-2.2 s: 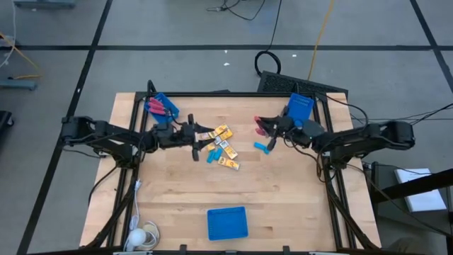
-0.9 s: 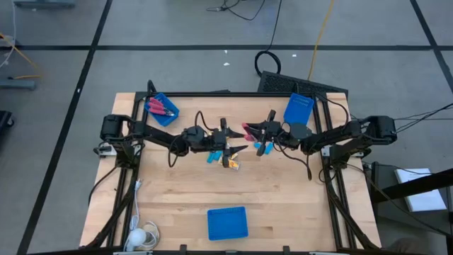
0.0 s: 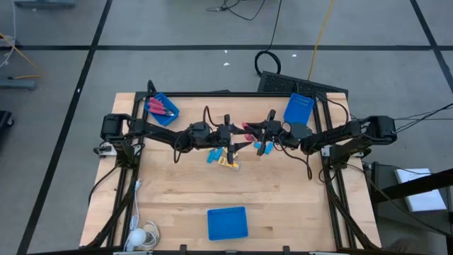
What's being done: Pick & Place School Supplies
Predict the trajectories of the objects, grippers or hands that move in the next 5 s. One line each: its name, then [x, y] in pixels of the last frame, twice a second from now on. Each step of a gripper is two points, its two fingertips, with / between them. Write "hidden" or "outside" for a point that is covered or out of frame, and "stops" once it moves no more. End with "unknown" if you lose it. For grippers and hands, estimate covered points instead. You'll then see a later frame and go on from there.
pink-handled pliers: [251, 132] [251, 132] [251, 131] [251, 131] [243, 128] [234, 125] [214, 118] [171, 104] [157, 104] stops
robot's left gripper: [251, 132]/[252, 142] [251, 133]/[252, 142] [251, 136]/[252, 139] [251, 137]/[252, 139] [251, 137]/[252, 139] [250, 132]/[251, 135] [219, 118]/[220, 120] [174, 100]/[176, 101] [164, 101]/[165, 101] [163, 104]/[165, 104] [163, 105]/[166, 105]
robot's right gripper: [245, 126]/[245, 125] [245, 126]/[245, 125] [245, 126]/[245, 124] [245, 126]/[245, 125] [244, 126]/[245, 125] [251, 126]/[254, 120] stops

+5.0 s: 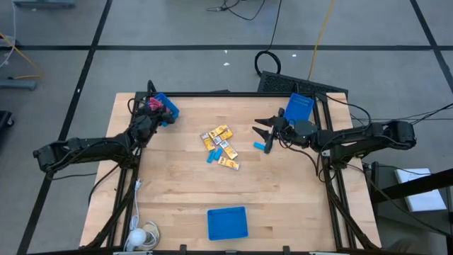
small blue eraser: [260, 146] [260, 146] [260, 146] [260, 146] [260, 146] [260, 146] [260, 146] [259, 148] [256, 148] [250, 149] [244, 150]
robot's left gripper: [163, 105]/[166, 105] [159, 104]/[166, 103] [152, 102]/[161, 101] [156, 99]/[164, 99] [169, 103]/[177, 106] [181, 111]/[186, 116] [182, 111]/[186, 116] [182, 111]/[186, 117] [182, 111]/[186, 117] [190, 124]/[191, 132] [205, 140]/[205, 150]
robot's right gripper: [252, 126]/[255, 120] [252, 126]/[255, 120] [252, 126]/[255, 121] [252, 127]/[255, 121] [253, 129]/[255, 123] [257, 138]/[259, 132] [260, 148]/[263, 142] [259, 152]/[261, 145] [258, 150]/[259, 148] [248, 147]/[249, 146] [243, 152]/[243, 150]

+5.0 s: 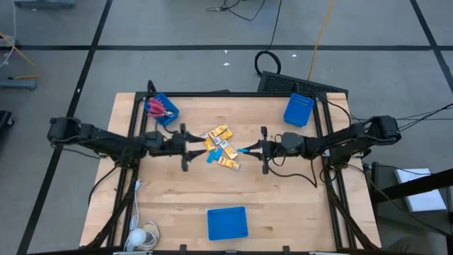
small blue eraser: [243, 150] [243, 155] [243, 160] [243, 162] [243, 161] [243, 161] [243, 161] [243, 161] [243, 161] [243, 161] [237, 166]
robot's left gripper: [207, 140]/[208, 150] [236, 150]/[237, 161] [241, 160]/[239, 171] [241, 155]/[241, 166] [241, 159]/[241, 163] [241, 160]/[241, 163] [241, 157]/[241, 165] [241, 157]/[241, 164] [244, 156]/[244, 162] [244, 159]/[244, 162] [239, 163]/[239, 165]
robot's right gripper: [243, 152]/[243, 151] [243, 161]/[243, 160] [243, 163]/[243, 162] [243, 163]/[243, 161] [243, 163]/[243, 161] [243, 163]/[243, 161] [243, 162]/[243, 161] [243, 162]/[243, 161] [243, 162]/[243, 161] [243, 163]/[243, 161] [247, 164]/[246, 159]

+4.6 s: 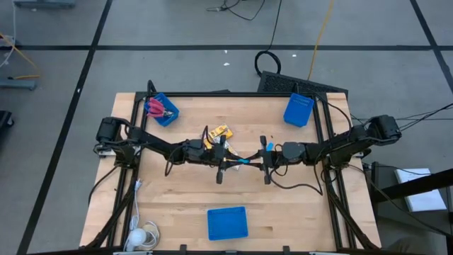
small blue eraser: [243, 161] [235, 167] [230, 193] [224, 217] [220, 224] [217, 221] stops
small blue eraser: [268, 148] hidden hidden [268, 148] [268, 148] [268, 148] [268, 148] [268, 148] [266, 156] [263, 163] [260, 162]
robot's left gripper: [244, 160]/[244, 161] [235, 167]/[235, 169] [224, 206]/[223, 208] [225, 217]/[225, 219] [223, 219]/[222, 223] [226, 215]/[225, 223] [226, 210]/[224, 220] [227, 201]/[226, 211] stops
robot's right gripper: [243, 163]/[243, 161] [249, 164]/[249, 159] [257, 180]/[256, 175] [262, 190]/[260, 186] [261, 192]/[260, 188] [256, 176]/[256, 172] [263, 148]/[267, 142] [264, 144]/[268, 140] [267, 155]/[270, 151] [265, 166]/[266, 161] [264, 167]/[264, 161]

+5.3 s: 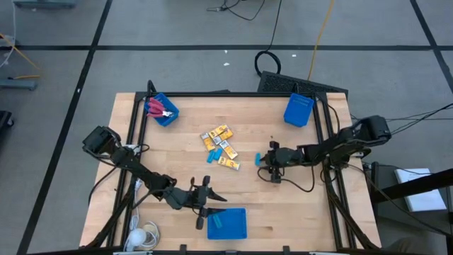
small blue eraser: [258, 159] [257, 159] [257, 159] [257, 159] [257, 159] [257, 159] [256, 159] [256, 160] [256, 160] [253, 162] [246, 172]
robot's right gripper: [261, 168]/[260, 162] [259, 164]/[260, 158] [257, 161]/[261, 157] [258, 165]/[260, 158] [258, 164]/[257, 154] [258, 164]/[256, 154] [257, 164]/[255, 155] [256, 163]/[255, 155] [257, 162]/[256, 157] [255, 159]/[255, 158] [242, 170]/[242, 169]

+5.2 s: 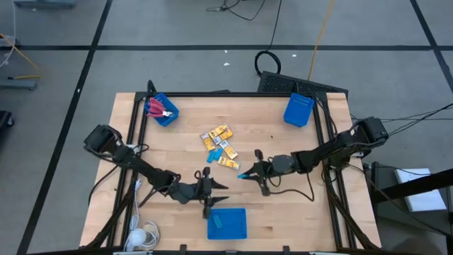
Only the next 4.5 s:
small blue eraser: [243, 176] [243, 177] [243, 177] [243, 177] [242, 177] [235, 196] [225, 221] [224, 217] stops
robot's left gripper: [229, 188]/[229, 197] [233, 173]/[235, 181] [238, 175]/[238, 183] [240, 171]/[241, 178] [241, 174]/[241, 176] [236, 188]/[236, 189] [217, 226]/[216, 227] [225, 213]/[225, 216] [226, 211]/[225, 218] [217, 183]/[219, 189]

